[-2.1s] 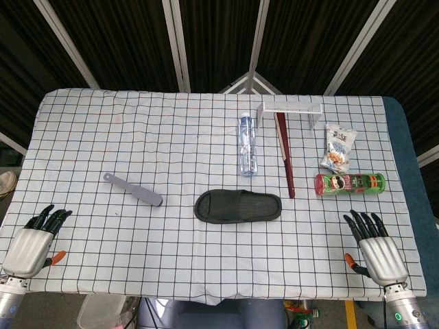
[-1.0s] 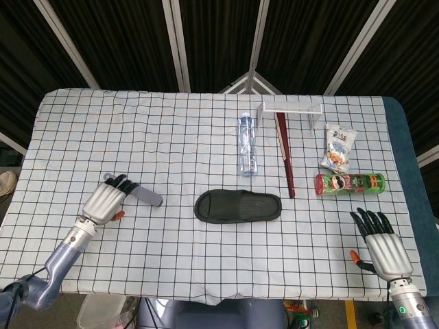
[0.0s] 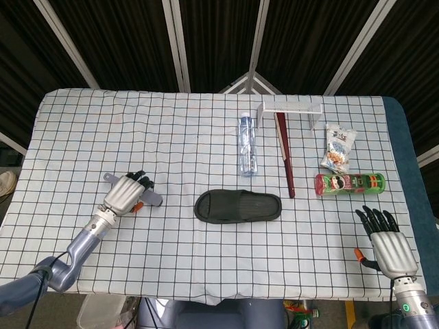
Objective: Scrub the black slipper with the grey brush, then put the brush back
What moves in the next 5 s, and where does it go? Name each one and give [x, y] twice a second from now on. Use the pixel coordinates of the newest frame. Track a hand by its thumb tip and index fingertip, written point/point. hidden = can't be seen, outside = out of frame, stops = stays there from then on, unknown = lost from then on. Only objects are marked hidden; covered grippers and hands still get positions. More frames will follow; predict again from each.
grey brush: [134, 190] [134, 190] [135, 190] [134, 192] [132, 193] [132, 192] [143, 187] [169, 180] [188, 180] [200, 184] [208, 186]
left robot hand: [143, 204]/[153, 186] [146, 204]/[153, 189] [146, 203]/[153, 190] [146, 204]/[153, 192] [147, 204]/[152, 192] [149, 202]/[153, 188] [161, 195]/[164, 181] [186, 186]/[189, 172] [206, 186]/[208, 173] [217, 191]/[220, 178] [226, 192]/[228, 180]
right robot hand: [356, 249]/[356, 210] [357, 248]/[357, 209] [356, 249]/[356, 209] [356, 249]/[355, 210] [356, 249]/[355, 210] [353, 250]/[351, 212] [333, 254]/[325, 219] [292, 250]/[275, 225] [266, 244]/[247, 222] [251, 245]/[232, 223] [243, 246]/[224, 225]

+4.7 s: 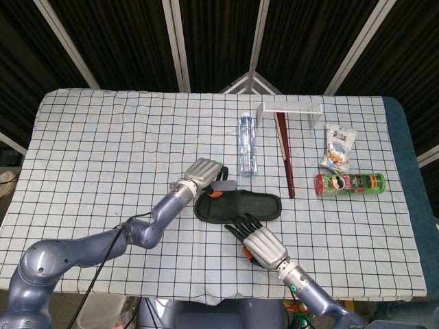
grey brush: [204, 186] [210, 186] [217, 187] [211, 188] [199, 187] [210, 191] [208, 192] [194, 191] [178, 193] [144, 210] [125, 227]
left robot hand: [222, 193]/[224, 180] [229, 192]/[231, 179] [236, 193]/[238, 181] [229, 196]/[231, 183] [217, 196]/[220, 184] [228, 199]/[231, 187] [226, 200]/[230, 187] [212, 199]/[216, 185] [195, 200]/[199, 186] [161, 219]/[166, 204] [142, 237]/[153, 215]
right robot hand: [245, 247]/[225, 225] [242, 246]/[223, 225] [241, 246]/[222, 225] [239, 248]/[220, 227] [237, 250]/[218, 230] [237, 251]/[218, 231] [237, 251]/[218, 231] [242, 251]/[223, 230] [275, 246]/[258, 222] [325, 242]/[313, 213] [341, 245]/[331, 215]

